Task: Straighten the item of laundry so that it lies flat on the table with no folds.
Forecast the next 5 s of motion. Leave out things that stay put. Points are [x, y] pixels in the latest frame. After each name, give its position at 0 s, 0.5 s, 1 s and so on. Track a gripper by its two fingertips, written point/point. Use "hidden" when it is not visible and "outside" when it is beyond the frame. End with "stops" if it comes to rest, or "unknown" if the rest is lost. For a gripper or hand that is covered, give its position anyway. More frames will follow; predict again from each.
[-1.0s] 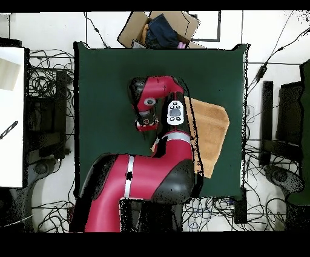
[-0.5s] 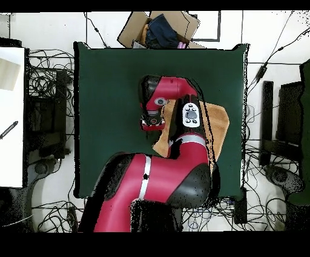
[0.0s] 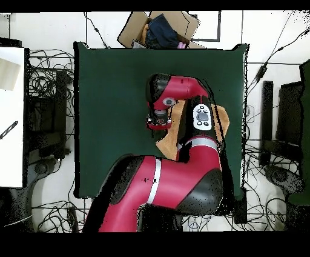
gripper: [156, 137]/[165, 137] [155, 134]/[164, 134] [152, 133]/[161, 132] [153, 129]/[162, 129] [153, 125]/[163, 124] [153, 119]/[164, 119] [152, 116]/[162, 115] [151, 119]/[162, 118] [153, 109]/[163, 108] [155, 101]/[165, 100] [157, 100]/[167, 99]

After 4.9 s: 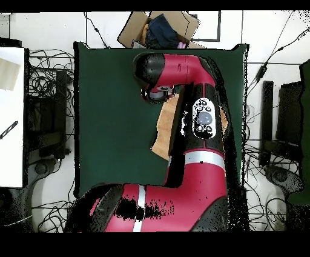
gripper: [157, 100]/[167, 99] [156, 100]/[166, 99] [152, 100]/[161, 98] [151, 96]/[160, 93] [154, 96]/[162, 92] [155, 96]/[163, 92] [156, 96]/[164, 92] [157, 100]/[166, 96] [157, 105]/[166, 101] [159, 109]/[167, 105] [160, 112]/[169, 108]

